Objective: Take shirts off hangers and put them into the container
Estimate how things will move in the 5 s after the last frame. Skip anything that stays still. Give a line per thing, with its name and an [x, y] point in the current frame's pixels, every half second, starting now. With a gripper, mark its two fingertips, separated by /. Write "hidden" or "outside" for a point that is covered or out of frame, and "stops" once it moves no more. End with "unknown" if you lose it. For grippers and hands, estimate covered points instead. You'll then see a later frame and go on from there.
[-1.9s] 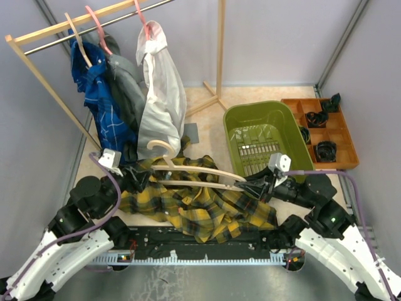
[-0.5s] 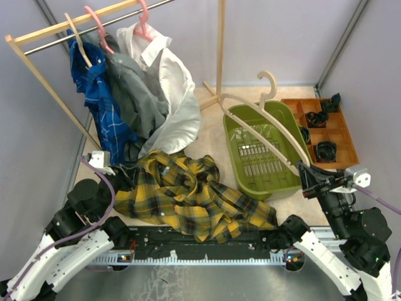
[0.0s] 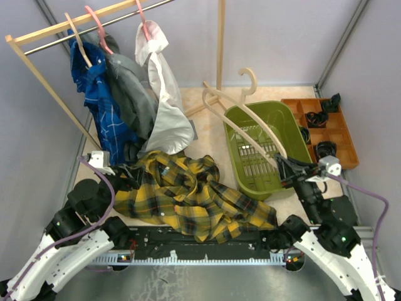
beige hanger: [244, 117] [229, 84] [214, 51] [205, 33] [200, 31] [198, 32] stops
robot's right gripper: [278, 152]/[278, 152] [248, 115]/[248, 115] [242, 83]/[242, 83] [232, 61]/[232, 61] [224, 54]/[225, 54] [220, 57]/[228, 54] [223, 85]/[248, 77] [224, 136]/[246, 125] [210, 181]/[219, 163] [188, 197]/[199, 179] [166, 201]/[175, 182]

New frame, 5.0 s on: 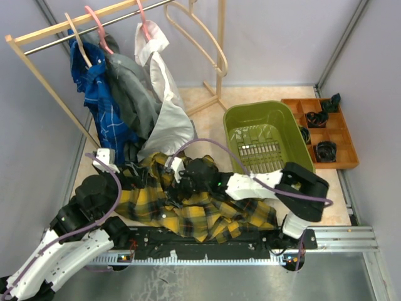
yellow plaid shirt: [192, 198] [197, 196] [203, 194] [202, 197] [203, 196] [206, 193] [209, 190] [228, 165] [248, 153] [253, 167] [256, 173]
white shirt: [165, 98] [165, 98] [165, 98] [165, 98] [165, 98] [165, 98] [165, 98] [165, 106] [167, 111] stops
robot's right gripper: [166, 202]/[175, 183] [180, 192]/[180, 192] [204, 168]/[205, 168] [185, 198]/[190, 185] [185, 188]/[199, 172] [189, 185]/[193, 179] [199, 179]/[199, 179] [247, 127]/[247, 127] [292, 98]/[292, 98] [266, 138]/[266, 138] [256, 143]/[257, 143]

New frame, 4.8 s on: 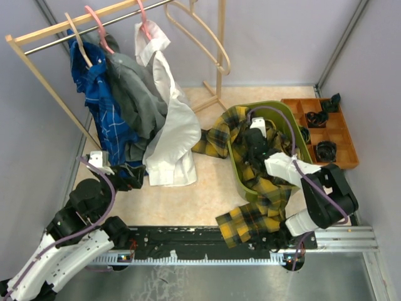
robot's right gripper: [259, 149]/[259, 149] [262, 127]/[263, 127] [255, 137]/[264, 138] [228, 133]/[242, 131] [200, 160]/[208, 155] [198, 146]/[207, 142] [194, 149]/[201, 147] [202, 141]/[203, 141] [272, 113]/[273, 113] [273, 144]/[288, 147] [240, 151]/[254, 146]

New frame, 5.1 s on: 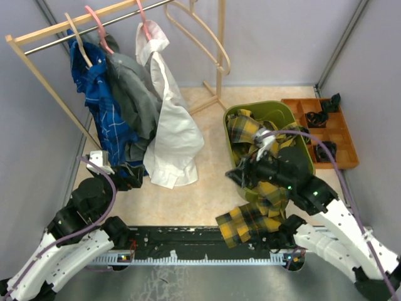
yellow plaid shirt: [261, 172] [261, 172] [262, 170] [264, 159] [264, 152] stops
robot's left gripper: [122, 166]/[143, 165] [122, 166]/[143, 165] [124, 166]/[145, 166] [126, 166]/[148, 167] [127, 167]/[148, 167] [126, 166]/[148, 166] [126, 166]/[148, 166] [126, 166]/[148, 166] [127, 166]/[148, 166] [130, 167]/[151, 168] [130, 167]/[152, 168]
robot's right gripper: [226, 173]/[237, 164] [214, 224]/[225, 213] [222, 223]/[225, 221] [234, 156]/[235, 155] [302, 98]/[304, 98] [256, 124]/[257, 124] [253, 127]/[268, 126] [254, 165]/[265, 165] [246, 137]/[258, 133] [204, 124]/[221, 112] [165, 111]/[188, 98]

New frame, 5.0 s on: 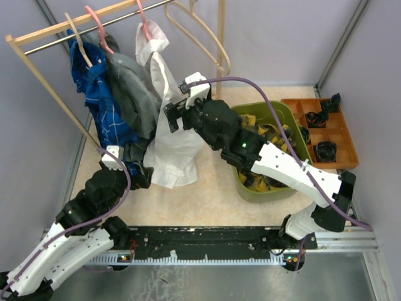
white shirt: [170, 114] [170, 114] [170, 113] [172, 109] [171, 101] [172, 99] [180, 105] [191, 133] [199, 161] [200, 184] [198, 193]
pink hanger: [148, 38] [148, 38] [148, 37] [148, 36] [149, 38] [152, 36] [163, 46] [183, 93] [188, 134] [187, 163] [177, 178]
robot's left gripper: [130, 167]/[152, 168] [130, 167]/[152, 168] [130, 167]/[152, 168] [130, 167]/[152, 168] [130, 167]/[152, 168] [130, 167]/[152, 168] [130, 167]/[152, 168] [130, 167]/[152, 168] [128, 166]/[149, 167] [123, 157]/[140, 164] [147, 150]/[165, 157]
robot's right gripper: [165, 109]/[187, 96] [163, 86]/[180, 78] [163, 87]/[177, 81] [170, 75]/[174, 74] [171, 80]/[172, 80] [171, 77]/[172, 77] [186, 83]/[187, 83] [212, 131]/[213, 130] [225, 165]/[226, 165] [242, 191]/[242, 190] [225, 189]/[226, 188]

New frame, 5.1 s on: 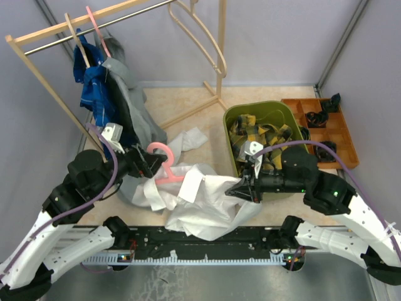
white shirt: [197, 194] [198, 196] [213, 192] [221, 193] [218, 203] [216, 199] [208, 198] [202, 198] stops
pink hanger: [173, 181] [182, 173] [201, 164] [211, 167] [206, 189] [204, 170] [191, 166] [180, 170] [175, 172] stops
robot's left gripper: [148, 152]/[165, 155] [144, 166]/[158, 164] [149, 157]/[159, 158] [151, 156]/[163, 156] [159, 125]/[172, 126] [157, 122]/[172, 128] [163, 155]/[170, 161] [170, 156]/[174, 160] [181, 164]/[186, 166] [176, 162]/[182, 162] [181, 164]/[187, 164]
robot's right gripper: [225, 192]/[226, 191] [228, 187]/[228, 186] [246, 179]/[246, 178] [274, 192]/[274, 191] [263, 206]/[263, 205] [253, 192]/[254, 191] [235, 181]/[236, 181] [224, 191]/[224, 190] [222, 190]/[223, 189] stops

